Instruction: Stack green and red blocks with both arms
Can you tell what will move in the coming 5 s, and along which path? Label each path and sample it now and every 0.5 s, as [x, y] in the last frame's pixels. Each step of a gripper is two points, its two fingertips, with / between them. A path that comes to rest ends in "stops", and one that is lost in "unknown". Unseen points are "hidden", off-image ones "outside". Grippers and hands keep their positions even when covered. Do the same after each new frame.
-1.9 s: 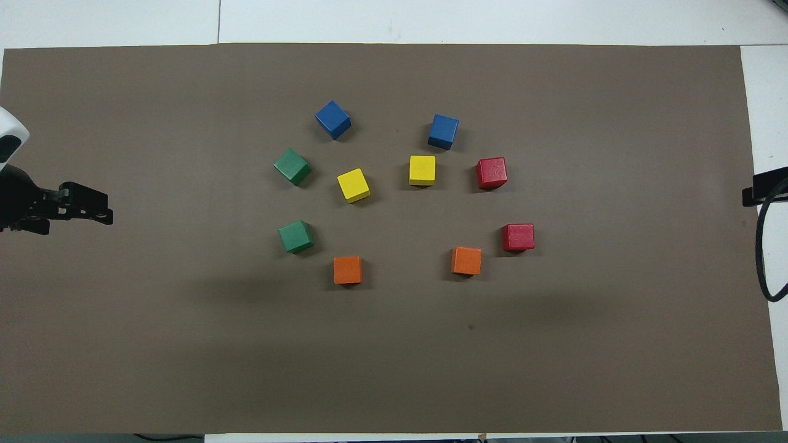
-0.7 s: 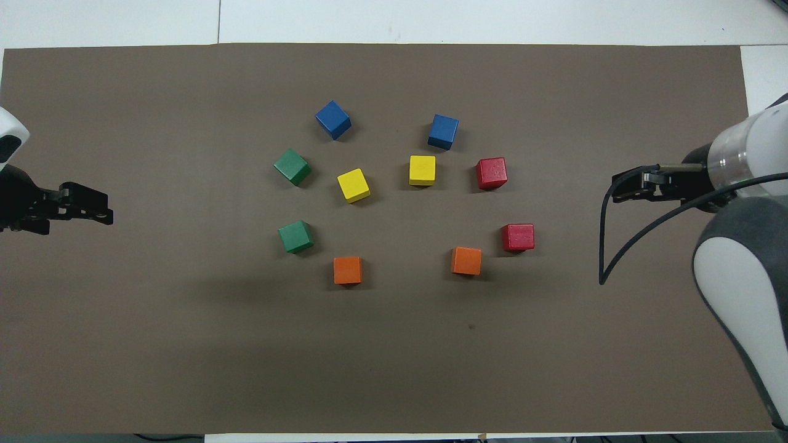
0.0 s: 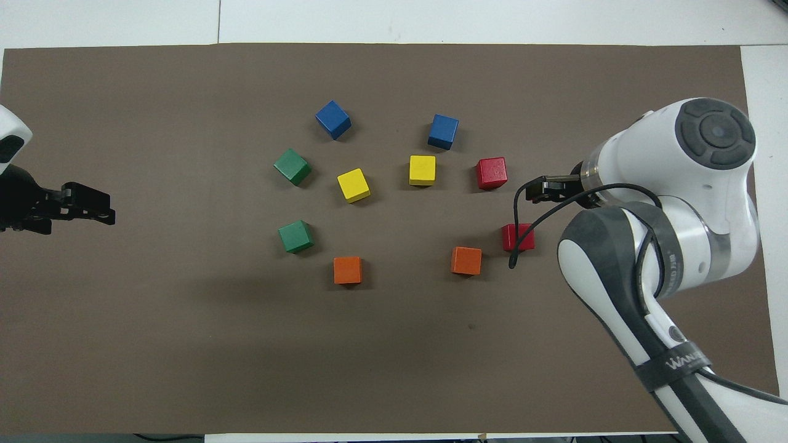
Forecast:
green block: [295, 236] [295, 236] [295, 236] [295, 236] [295, 236] [295, 236] [296, 237] [289, 238] [265, 234] [188, 219] [142, 214]
red block: [518, 237] [518, 237] [518, 237] [518, 237] [529, 234] [569, 221] [618, 213] [646, 212] [639, 209] [635, 208] [632, 207]
robot's left gripper: [108, 216]/[47, 226] [163, 207]/[102, 219] [244, 211]/[189, 222] [274, 203]/[226, 215] [302, 207]/[259, 224] [310, 217]/[269, 234] [317, 221]/[277, 237] [316, 221]/[275, 237] [299, 228]/[274, 236] [195, 211]/[169, 211] [147, 204]/[121, 206]
robot's right gripper: [587, 198]/[535, 196] [568, 200]/[520, 202] [546, 216]/[501, 219] [545, 231]/[502, 235] [543, 232]/[502, 235] [536, 231]/[511, 233] [646, 205]/[619, 207] [657, 206]/[631, 208] [652, 201]/[626, 203] stops

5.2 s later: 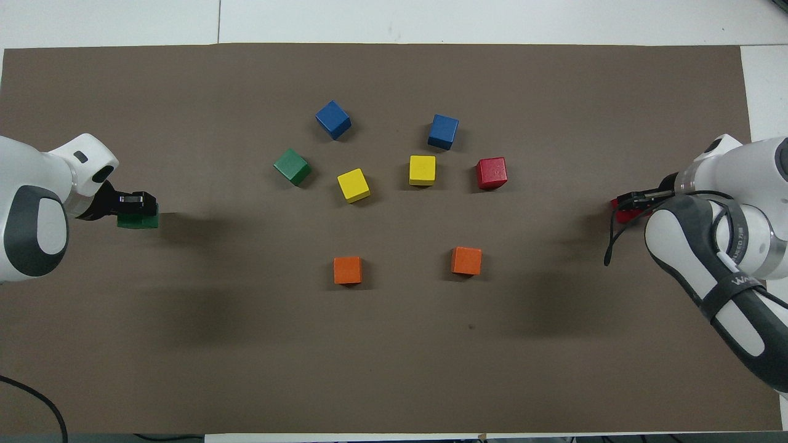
green block: [138, 215] [149, 226] [154, 229] stops
green block: [292, 166] [292, 166] [292, 166] [292, 166] [292, 166] [292, 166] [292, 166] [292, 166] [289, 169] [249, 170] [209, 171]
red block: [491, 172] [491, 172] [491, 172] [491, 172] [491, 172] [491, 172] [491, 172] [491, 172] [499, 173] [573, 177] [648, 181]
robot's left gripper: [149, 208]/[123, 209] [161, 217]/[136, 220] [166, 220]/[140, 224] [172, 218]/[131, 224] [178, 183]/[132, 194] [243, 144]/[200, 167] [278, 135]/[240, 161] [296, 140]/[263, 169] [308, 154]/[276, 181] [301, 161]/[282, 177] [229, 162]/[202, 173]
robot's right gripper: [656, 201]/[620, 204] [658, 202]/[618, 205] [607, 188]/[563, 189] [562, 169]/[518, 170] [525, 156]/[482, 157] [515, 152]/[474, 152] [514, 155]/[474, 156] [512, 162]/[473, 165] [510, 163]/[478, 166] [542, 161]/[516, 164] [665, 164]/[636, 171]

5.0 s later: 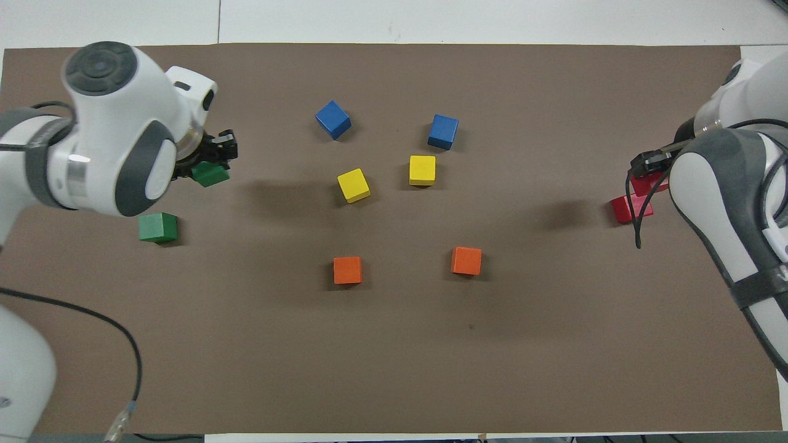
green block: [208, 171] [134, 203] [131, 221] [132, 225] [136, 226] stops
red block: [650, 181] [655, 196] [651, 200] stops
robot's left gripper: [223, 163]/[196, 173] [133, 204]/[104, 204] [151, 218]/[124, 219] [148, 221]/[122, 224] [151, 222]/[125, 225] [154, 224]/[128, 227] [156, 225]/[129, 228] [152, 219]/[107, 225] [100, 209]/[44, 213] [83, 233]/[18, 237] [97, 213]/[33, 215]
robot's right gripper: [667, 165]/[638, 172] [669, 186]/[642, 191] [661, 190]/[635, 196] [658, 192]/[632, 198] [656, 192]/[630, 198] [658, 193]/[632, 198] [660, 192]/[631, 198] [671, 184]/[624, 192] [702, 162]/[646, 171] [767, 169]/[699, 180] outside/[724, 190]

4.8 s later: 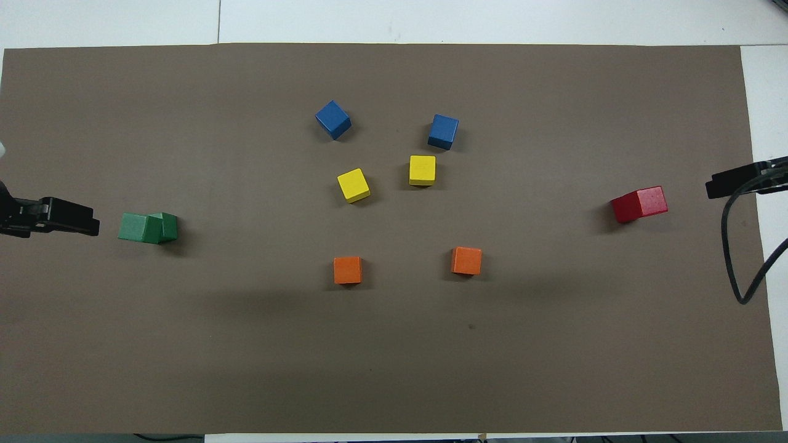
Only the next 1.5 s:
robot's left gripper: [91, 227]/[26, 230] [115, 206]/[51, 210] [107, 211]/[41, 214] [107, 217]/[41, 219]
robot's right gripper: [783, 180]/[714, 189] outside/[733, 190] stops

